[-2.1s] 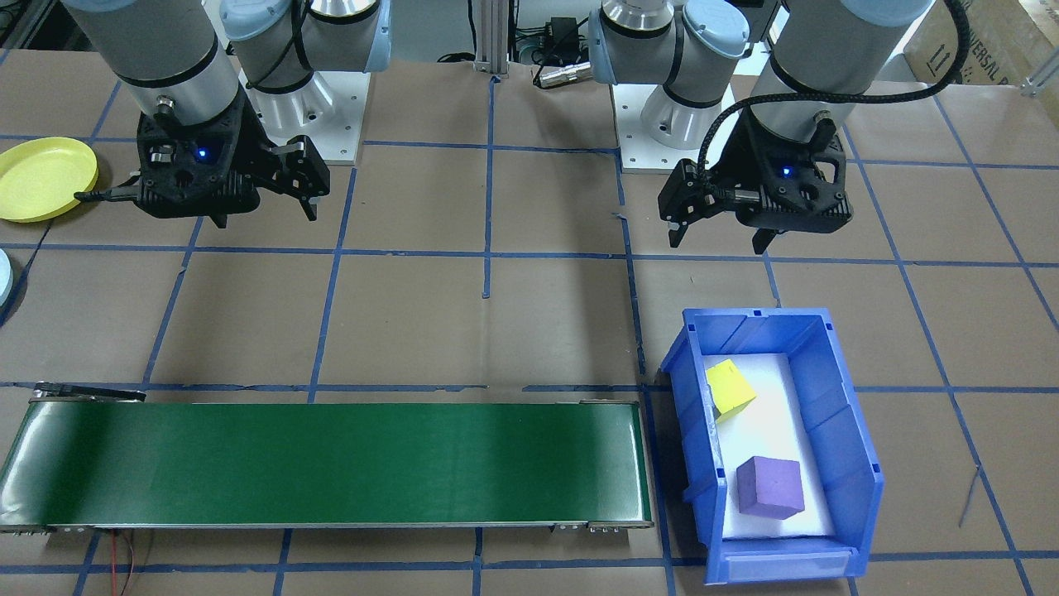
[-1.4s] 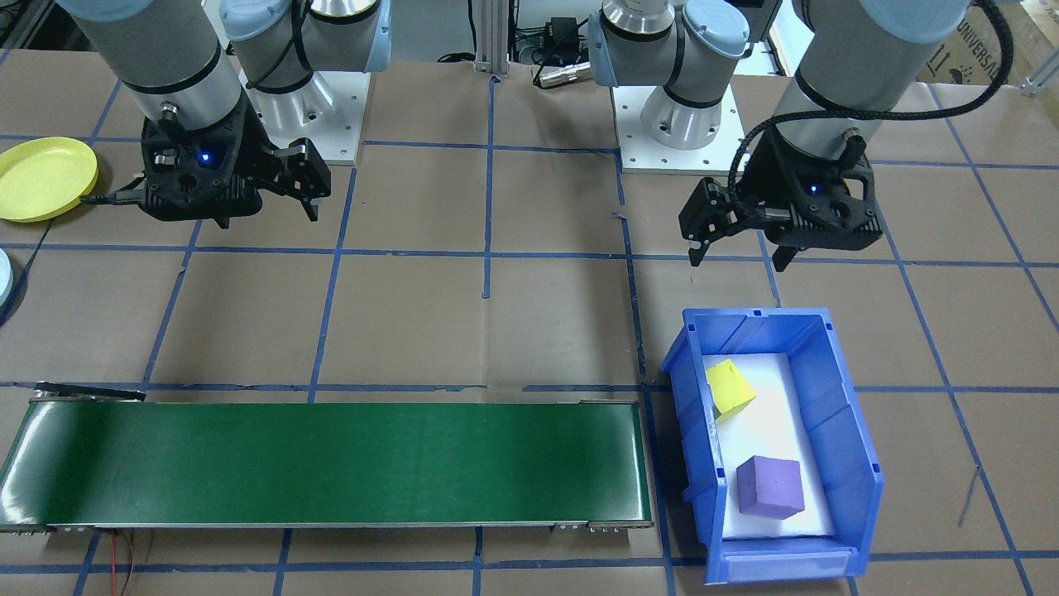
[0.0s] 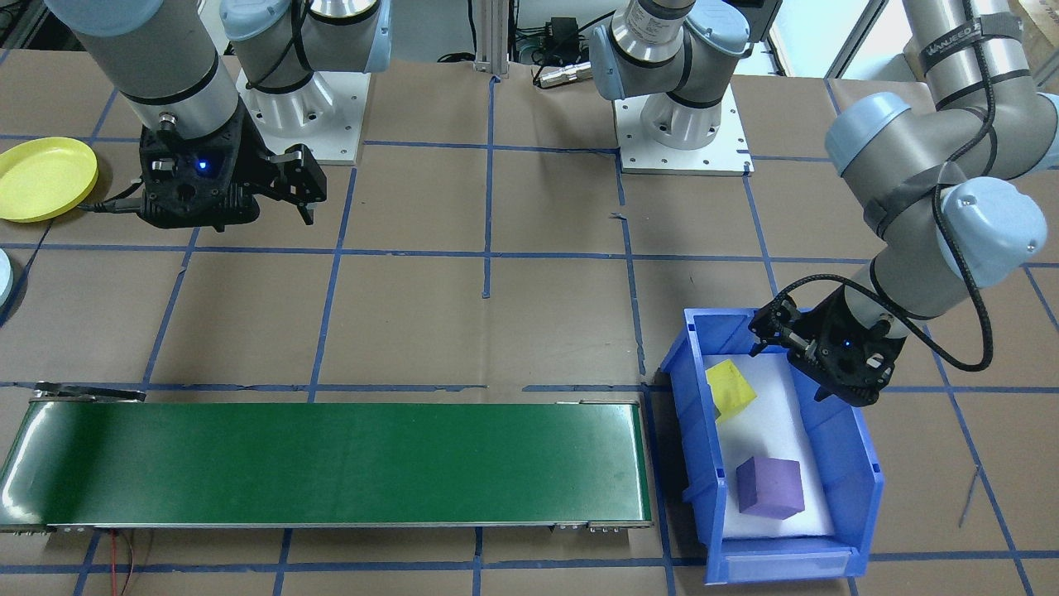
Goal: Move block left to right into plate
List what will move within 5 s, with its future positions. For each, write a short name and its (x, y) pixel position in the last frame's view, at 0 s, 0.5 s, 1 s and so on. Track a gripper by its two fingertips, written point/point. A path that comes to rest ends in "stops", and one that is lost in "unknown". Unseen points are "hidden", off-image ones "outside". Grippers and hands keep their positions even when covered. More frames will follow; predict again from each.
yellow block: (728, 389) (728, 389) (728, 389) (728, 389) (728, 389) (728, 389) (729, 392) (729, 396) (735, 396) (758, 384) (714, 406)
robot's left gripper: (816, 394)/(757, 355) (785, 391)/(733, 352) (772, 393)/(722, 355) (770, 401)/(721, 364) (766, 403)/(717, 366) (759, 405)/(711, 367) (754, 403)/(708, 366) (743, 398)/(714, 375) (755, 402)/(725, 379) (798, 377)/(761, 354) (825, 366)/(778, 343)
robot's right gripper: (307, 218)/(225, 224) (298, 221)/(216, 226) (296, 219)/(213, 224) (294, 217)/(211, 221) (282, 228)/(196, 230) (289, 226)/(204, 230) (296, 228)/(213, 232) (302, 229)/(224, 234) (279, 239)/(252, 242) (263, 242)/(263, 242) (269, 247)/(255, 249)

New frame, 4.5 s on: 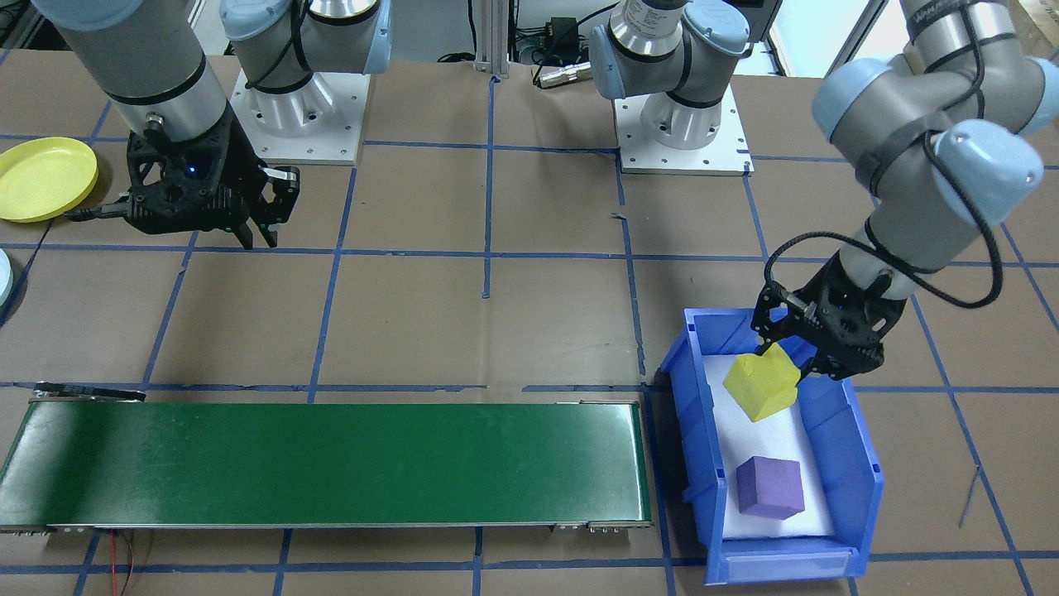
yellow block: (761, 382) (717, 404) (674, 425) (640, 441) (610, 454) (580, 464) (552, 464) (522, 464) (495, 464) (469, 464) (443, 465)
purple block: (769, 487) (769, 487) (769, 487) (769, 487) (769, 487) (769, 487) (769, 487) (769, 487) (769, 487) (769, 487) (792, 463)
robot's left gripper: (794, 380)/(758, 357) (830, 364)/(784, 341) (723, 416)/(681, 390) (683, 445)/(618, 401) (686, 448)/(619, 405) (746, 452)/(669, 412) (842, 465)/(763, 432) (834, 478)/(762, 446) (817, 484)/(749, 459) (784, 491)/(753, 481) (797, 484)/(768, 476)
robot's right gripper: (263, 242)/(262, 242) (264, 248)/(261, 249) (293, 236)/(229, 242) (296, 232)/(227, 239) (300, 231)/(220, 239) (296, 235)/(215, 243) (239, 256)/(162, 262) (198, 281)/(132, 285) (184, 323)/(121, 326) (167, 342)/(109, 341) (156, 360)/(102, 359)

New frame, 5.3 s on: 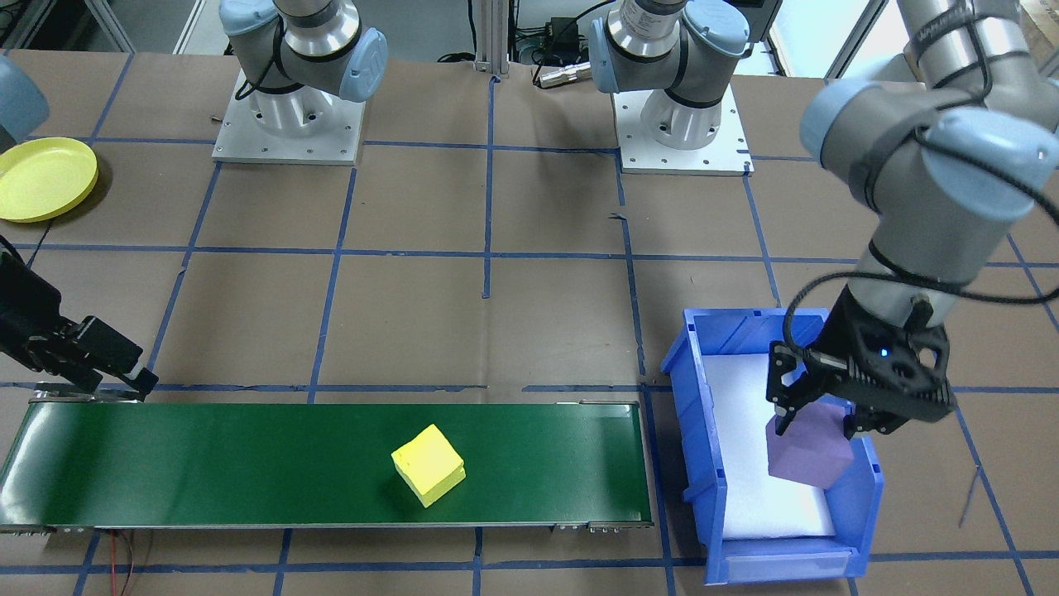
yellow block: (429, 465) (400, 465) (371, 465) (346, 465) (320, 465) (294, 465) (267, 465) (241, 465) (216, 465) (192, 465) (168, 465)
purple block: (809, 445) (727, 456) (646, 467) (599, 470) (572, 470) (546, 470) (520, 470) (494, 470) (469, 470) (442, 470) (414, 470)
robot's left gripper: (819, 449)/(784, 438) (736, 432)/(700, 419) (676, 469)/(623, 445) (657, 467)/(590, 432) (691, 419)/(616, 385) (761, 295)/(681, 272) (753, 281)/(675, 263) (780, 266)/(698, 251) (786, 247)/(704, 238) (784, 250)/(702, 242) (776, 252)/(696, 245)
robot's right gripper: (152, 386)/(100, 383) (152, 409)/(103, 408) (159, 434)/(111, 438) (176, 447)/(125, 463) (173, 443)/(124, 457) (168, 438)/(123, 448) (179, 435)/(133, 447) (178, 446)/(130, 458) (194, 451)/(142, 466) (209, 446)/(156, 461) (206, 440)/(152, 453)

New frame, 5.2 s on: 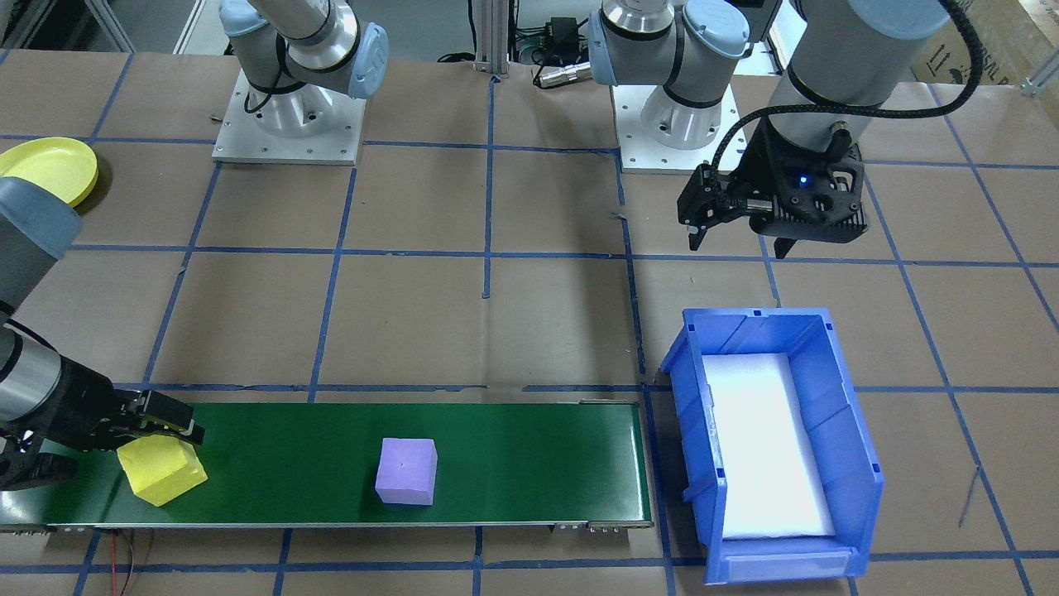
yellow block: (161, 465) (122, 474) (109, 471) (82, 431) (38, 355) (7, 281) (15, 217) (24, 154) (36, 158) (48, 162) (58, 166)
purple block: (405, 470) (377, 470) (349, 470) (321, 470) (293, 470) (266, 470) (238, 470) (211, 470) (182, 470) (154, 470) (125, 470)
robot's right gripper: (198, 441)/(152, 451) (145, 455)/(139, 456) (129, 451)/(125, 451) (118, 427)/(115, 427) (60, 352)/(56, 353) outside (30, 159)/(25, 158) (46, 137)/(22, 130) (23, 136)/outside outside outside

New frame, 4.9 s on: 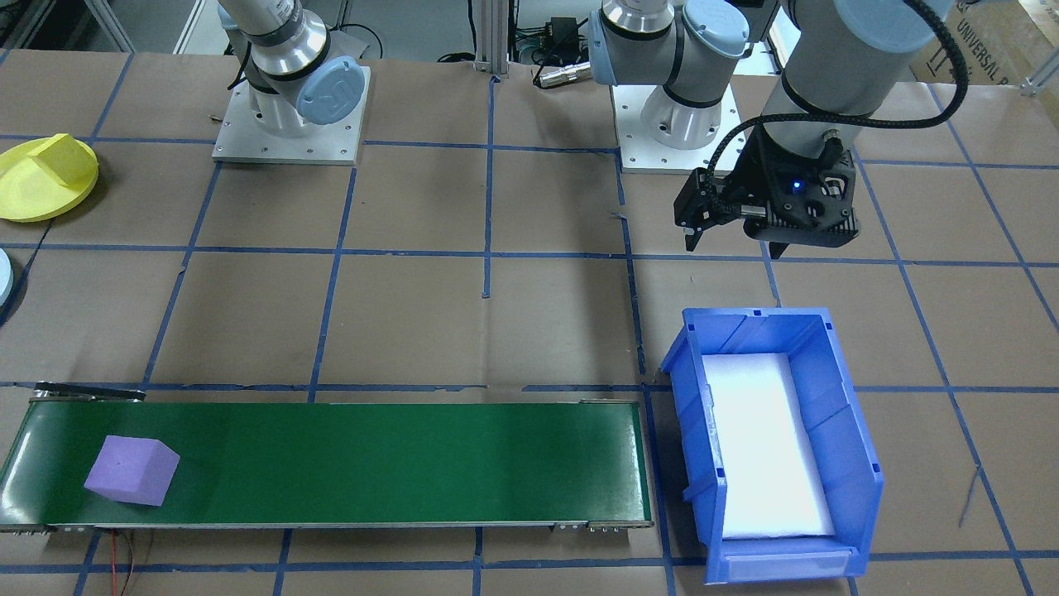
purple block: (132, 470) (103, 470) (74, 470) (48, 471) (24, 471) (0, 472) hidden hidden hidden hidden hidden
robot's right gripper: outside outside outside outside outside (3, 472)/outside outside outside outside outside outside

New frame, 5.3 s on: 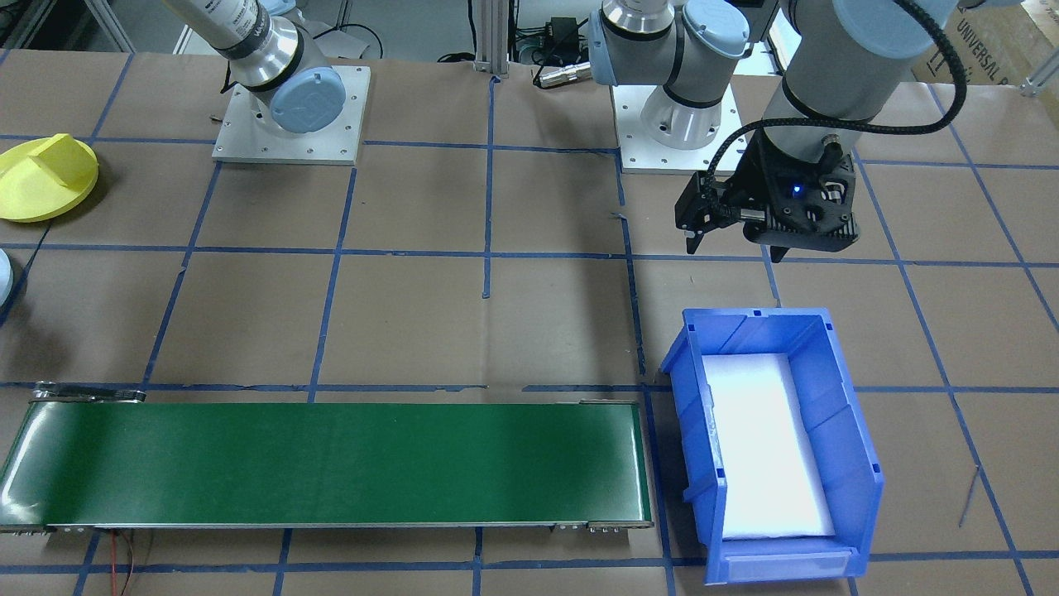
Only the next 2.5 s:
robot's right gripper: outside outside (16, 314)/outside (163, 286)/(86, 288) (247, 263)/(163, 278) (262, 252)/(177, 264)

